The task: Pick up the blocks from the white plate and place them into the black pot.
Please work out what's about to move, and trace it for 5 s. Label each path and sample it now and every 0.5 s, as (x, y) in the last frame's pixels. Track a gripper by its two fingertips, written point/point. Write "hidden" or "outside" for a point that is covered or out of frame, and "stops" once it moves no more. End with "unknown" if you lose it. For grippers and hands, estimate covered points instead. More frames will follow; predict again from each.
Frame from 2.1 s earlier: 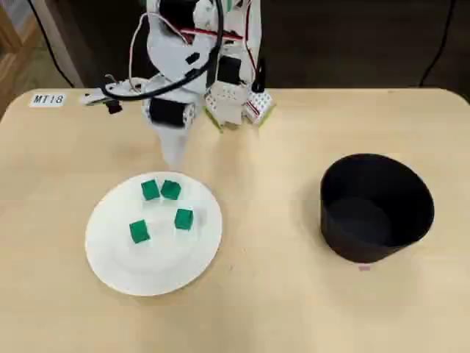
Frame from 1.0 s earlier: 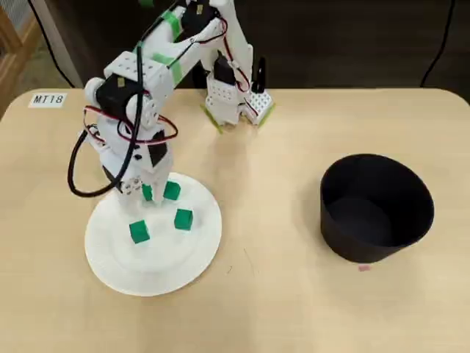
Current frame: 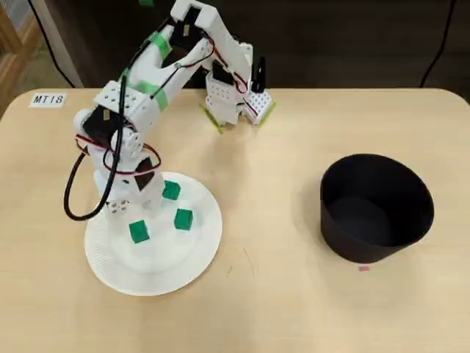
green cube: (140, 232) (137, 234) (135, 245) (205, 234) (377, 179) (385, 179) (379, 198) (373, 220) (372, 224) stops
gripper: (153, 211)/(125, 225) (152, 223)/(132, 234) (134, 238)/(123, 244) (237, 256)/(238, 267) (377, 176)/(389, 182) (384, 177)/(396, 184) (377, 184)/(410, 205) (349, 182)/(349, 182) (180, 167)/(180, 167) (170, 153)/(170, 153) (173, 163)/(159, 182)

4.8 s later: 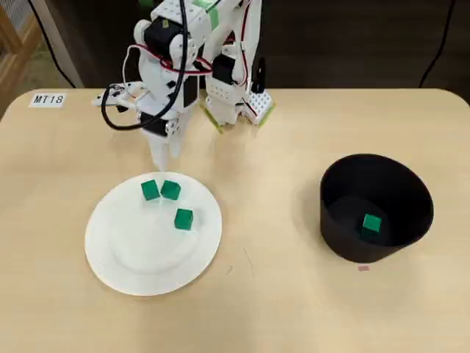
green cube: (372, 224) (372, 224) (372, 224) (372, 224) (372, 224) (372, 224) (372, 224) (372, 224) (372, 224) (374, 237) (377, 233)
green cube: (170, 190) (170, 190) (170, 190) (170, 190) (169, 192) (162, 195) (200, 199) (271, 202) (342, 205) (372, 219) (372, 219)
gripper: (173, 158)/(163, 169) (163, 176)/(146, 200) (176, 175)/(161, 204) (176, 178)/(162, 206) (178, 181)/(173, 191) (161, 191)/(154, 200) (251, 201)/(253, 205) (356, 198)/(366, 203) (366, 200)/(377, 206) (370, 197)/(383, 204) (243, 205)/(243, 205)

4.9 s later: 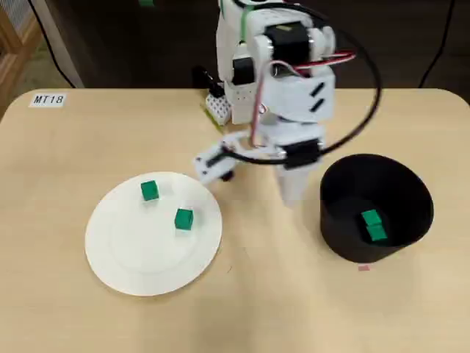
green cube: (150, 190) (150, 190) (150, 190) (150, 190) (150, 190) (151, 190) (148, 192) (184, 200) (313, 192) (377, 182) (360, 207)
gripper: (287, 206)/(287, 206) (144, 173)/(144, 173) (147, 161)/(147, 161) (159, 165)/(147, 169) (165, 167)/(143, 177) (165, 175)/(149, 182) (160, 182)/(150, 187) (157, 199)/(147, 206) (328, 191)/(338, 195) (377, 179)/(391, 182) (366, 184)/(384, 190)

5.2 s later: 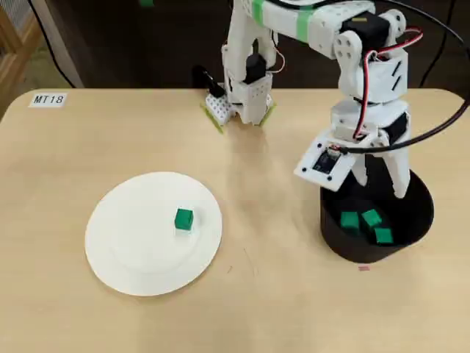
green cube: (350, 221) (338, 220) stops
green cube: (184, 219) (184, 219) (184, 219) (184, 219) (184, 219) (184, 219) (184, 218) (181, 211) (176, 203) (240, 186) (344, 157)
gripper: (366, 184)/(400, 196) (270, 201)/(270, 201) (178, 191)/(178, 191) (183, 181)/(182, 183) (188, 176)/(178, 195) (183, 195)/(172, 217) (192, 199)/(182, 220) (191, 203)/(185, 213) (172, 205)/(164, 212) (251, 191)/(250, 194) (340, 162)/(347, 164)

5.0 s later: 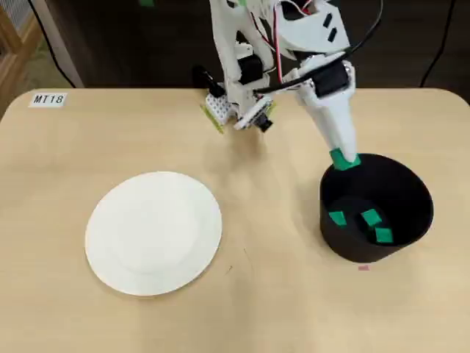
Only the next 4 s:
green cube: (344, 157) (380, 160) (369, 171) (366, 191) (364, 211) (362, 231) stops
gripper: (340, 162)/(347, 164) (380, 161)/(388, 160) (369, 172)/(377, 172) (356, 175)/(363, 175) (250, 175)/(250, 175) (244, 182)/(244, 182) stops

